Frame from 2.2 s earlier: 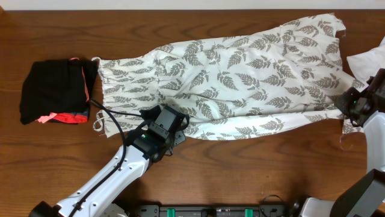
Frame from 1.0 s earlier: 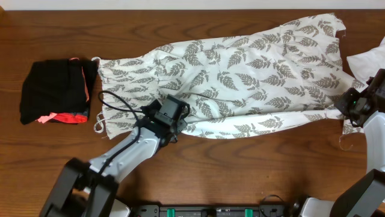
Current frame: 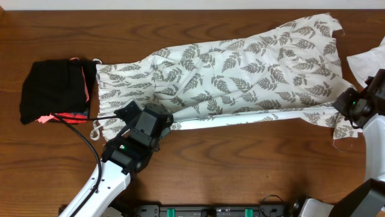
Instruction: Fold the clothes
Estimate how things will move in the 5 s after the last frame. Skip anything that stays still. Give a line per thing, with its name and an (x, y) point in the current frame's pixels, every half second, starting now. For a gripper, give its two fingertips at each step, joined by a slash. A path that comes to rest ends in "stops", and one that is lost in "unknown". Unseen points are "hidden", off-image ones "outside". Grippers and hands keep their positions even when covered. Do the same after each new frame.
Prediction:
robot's left gripper: (155, 121)/(155, 120) (150, 106)/(151, 106) (152, 98)/(153, 98) (151, 95)/(152, 95) (148, 100)/(149, 99) (147, 103)/(148, 102) (145, 104)/(147, 103) (144, 106)/(146, 105) stops
robot's right gripper: (345, 104)/(345, 104) (344, 92)/(344, 92) (342, 85)/(342, 85) (336, 85)/(336, 85) (337, 86)/(338, 87) (337, 86)/(341, 89) (339, 81)/(346, 86) (341, 86)/(352, 91) (319, 104)/(327, 108) (315, 108)/(322, 112) (307, 108)/(314, 112)

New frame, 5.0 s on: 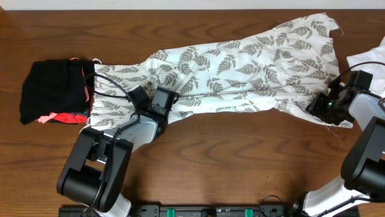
robot's left gripper: (143, 107)/(146, 105) (143, 108)/(146, 106) (142, 109)/(145, 107) (142, 109)/(145, 107) (142, 109)/(145, 107) (142, 109)/(145, 107) (142, 109)/(145, 107) (136, 112)/(147, 106) stops
robot's right gripper: (307, 108)/(314, 112) (322, 96)/(331, 101) (331, 81)/(341, 86) (331, 80)/(338, 84) (317, 104)/(324, 107) (324, 83)/(334, 86) (330, 77)/(340, 81) (329, 74)/(343, 79) (302, 66)/(309, 67) (245, 91)/(248, 91) (256, 91)/(260, 91)

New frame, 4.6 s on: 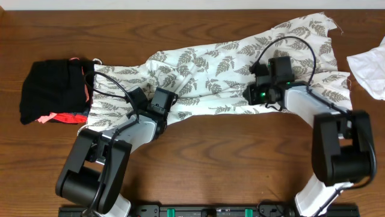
robot's left gripper: (134, 113)/(147, 106) (134, 113)/(147, 106) (134, 113)/(147, 105) (132, 112)/(149, 104) (128, 114)/(150, 108) (114, 117)/(136, 112) (112, 110)/(136, 110) (123, 108)/(145, 108) (123, 102)/(144, 98) stops
robot's right gripper: (244, 94)/(247, 94) (261, 90)/(265, 90) (311, 86)/(317, 87) (318, 82)/(329, 85) (328, 74)/(340, 76) (324, 77)/(336, 80) (324, 77)/(336, 80) (324, 77)/(336, 80) (324, 78)/(336, 81) (318, 88)/(328, 91) (315, 89)/(325, 92)

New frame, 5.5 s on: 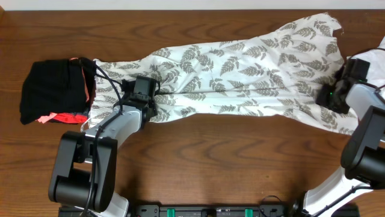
white fern-print dress: (234, 80) (243, 93) (245, 98) (245, 100) stops
robot's left gripper: (123, 110)/(145, 106) (124, 116)/(147, 112) (124, 118)/(148, 114) (121, 117)/(147, 114) (119, 105)/(146, 102) (129, 72)/(158, 70) (142, 59)/(170, 60) (149, 62)/(175, 64) (151, 61)/(175, 63) (154, 61)/(174, 63) (160, 62)/(172, 64)
robot's right gripper: (319, 103)/(329, 107) (338, 124)/(346, 131) (344, 129)/(353, 137) (347, 130)/(355, 139) (363, 97)/(373, 106) (342, 79)/(355, 83) (354, 38)/(382, 43) (336, 45)/(360, 50) (325, 45)/(347, 48) (332, 48)/(333, 48) (333, 47)/(336, 48)

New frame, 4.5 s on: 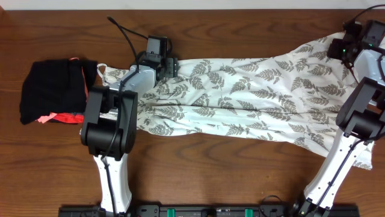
white fern-print dress: (246, 101) (247, 100) (246, 102) (244, 103) (244, 103) (244, 103) (244, 103) (243, 104) (241, 108) (239, 112) (237, 115)
robot's left gripper: (154, 61)/(173, 63) (160, 62)/(171, 64) (157, 68)/(169, 70) (155, 71)/(169, 72) (155, 55)/(174, 61) (161, 58)/(173, 70) (167, 75)/(170, 78) (162, 71)/(162, 72) (151, 73)/(152, 73) (149, 83)/(150, 83) (148, 90)/(148, 91)
robot's right gripper: (332, 48)/(333, 48) (334, 47)/(337, 48) (336, 59)/(336, 59) (351, 66)/(351, 67) (350, 65)/(350, 65) (350, 65)/(350, 65) (349, 65)/(350, 66) (349, 67)/(349, 67) (349, 67)/(349, 67) (352, 84)/(352, 84) (359, 96)/(359, 96)

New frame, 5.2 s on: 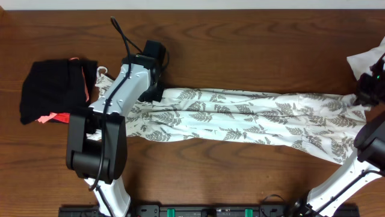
robot's left gripper: (147, 94)/(147, 94) (143, 98)/(148, 99) (139, 95)/(151, 99) (137, 68)/(159, 73) (159, 53)/(182, 59) (195, 70)/(215, 79) (192, 90)/(211, 98) (197, 79)/(217, 88) (187, 103)/(205, 110) (179, 113)/(198, 120) (186, 83)/(205, 90)
robot's right gripper: (356, 104)/(356, 104) (350, 126)/(350, 126) (354, 132)/(359, 135) (370, 113)/(375, 117) (348, 96)/(350, 98) (314, 118)/(316, 119) (310, 124)/(312, 125) (307, 127)/(310, 129) stops

